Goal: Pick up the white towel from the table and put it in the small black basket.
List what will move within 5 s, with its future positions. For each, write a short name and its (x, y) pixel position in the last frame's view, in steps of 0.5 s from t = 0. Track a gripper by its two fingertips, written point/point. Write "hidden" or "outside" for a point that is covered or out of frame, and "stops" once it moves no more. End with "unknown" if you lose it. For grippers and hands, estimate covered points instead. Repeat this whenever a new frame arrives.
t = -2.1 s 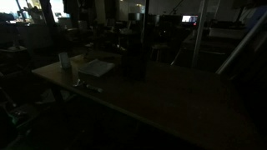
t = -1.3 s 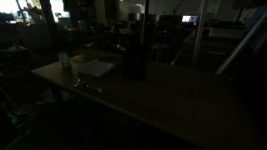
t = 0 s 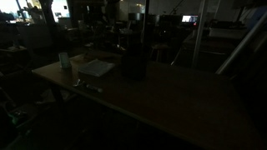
white towel: (96, 68) (96, 68) (96, 68) (96, 68) (96, 68) (95, 68) (96, 66) (114, 51) (129, 47) (129, 54) (127, 59)
gripper: (106, 31)/(92, 31) (103, 46)/(90, 46) (104, 58)/(92, 57) (110, 65)/(98, 65) (107, 68)/(97, 67) (101, 67)/(98, 67) (100, 61)/(99, 61) (116, 44)/(114, 44) (136, 37)/(134, 37) (135, 51)/(133, 51) (135, 57)/(133, 57)

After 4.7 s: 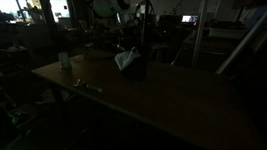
white towel: (127, 58) (127, 59) (123, 58) (121, 57) (124, 57) stops
small black basket: (133, 67) (133, 67) (131, 66) (129, 65) stops
gripper: (135, 56)/(133, 57) (134, 57)/(132, 58) (129, 61)/(127, 61) (126, 62)/(120, 62) (136, 46)/(122, 47) (131, 35)/(121, 37) (122, 44)/(120, 44) (120, 53)/(120, 53) (120, 54)/(120, 54) (125, 53)/(124, 53) (126, 57)/(125, 57)

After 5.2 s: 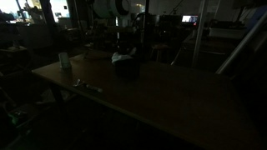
gripper: (124, 61)/(124, 61) (122, 64)/(122, 64) (123, 59)/(123, 59) (123, 45)/(123, 45) (114, 50)/(114, 50) (106, 57)/(106, 57) (104, 63)/(104, 63) (106, 65)/(106, 65) (108, 64)/(108, 64) (114, 60)/(114, 60) (117, 59)/(117, 59)

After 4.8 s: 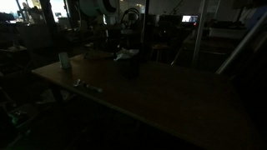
white towel: (126, 55) (129, 54) (132, 54) (134, 54) (134, 54) (134, 54) (134, 54) (133, 54) (132, 54) (129, 54) (128, 54)
small black basket: (128, 65) (130, 65) (132, 65) (135, 65) (135, 65) (135, 65) (135, 65) (135, 65) (134, 65) (132, 65) (131, 65)
gripper: (116, 59)/(116, 59) (118, 58)/(118, 58) (124, 55)/(124, 55) (127, 54)/(127, 54) (129, 53)/(129, 53) (131, 54)/(131, 54) (134, 52)/(134, 52) (134, 57)/(134, 57) (131, 59)/(131, 59) (127, 59)/(127, 59) (128, 60)/(128, 60)

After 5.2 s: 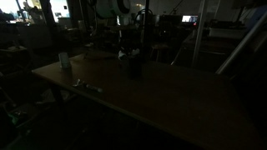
gripper: (128, 59)/(128, 59) (128, 54)/(128, 54) (125, 43)/(125, 43) (116, 40)/(116, 40) (115, 47)/(115, 47) (117, 56)/(117, 56) (121, 49)/(113, 52) (121, 44)/(110, 49) (127, 45)/(117, 50) (128, 47)/(117, 52) (129, 46)/(120, 51)

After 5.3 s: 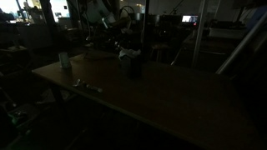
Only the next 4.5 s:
gripper: (130, 47)/(121, 52) (132, 48)/(123, 54) (132, 50)/(123, 55) (131, 53)/(120, 57) (130, 54)/(120, 57) (130, 54)/(120, 57) (130, 51)/(120, 54) (126, 52)/(115, 54) (126, 53)/(116, 55) (127, 55)/(117, 56)

